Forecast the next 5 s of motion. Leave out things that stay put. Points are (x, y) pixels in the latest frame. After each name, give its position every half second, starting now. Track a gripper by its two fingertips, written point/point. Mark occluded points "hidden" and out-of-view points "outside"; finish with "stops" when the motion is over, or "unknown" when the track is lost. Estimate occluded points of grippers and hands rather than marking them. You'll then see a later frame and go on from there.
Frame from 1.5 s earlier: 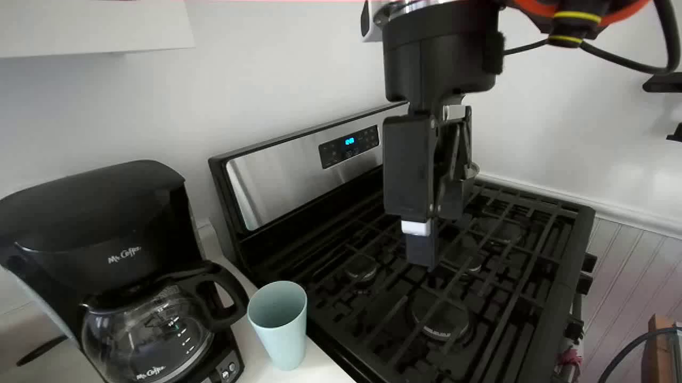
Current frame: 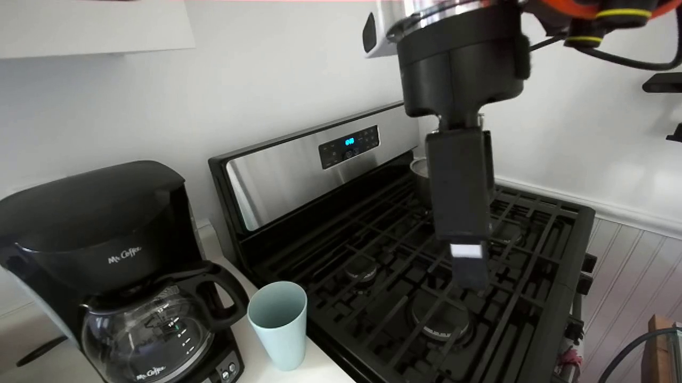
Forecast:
black robot gripper: (470, 285)/(472, 234) (488, 208)/(487, 180) (455, 47)/(460, 64) outside outside outside outside outside outside outside outside

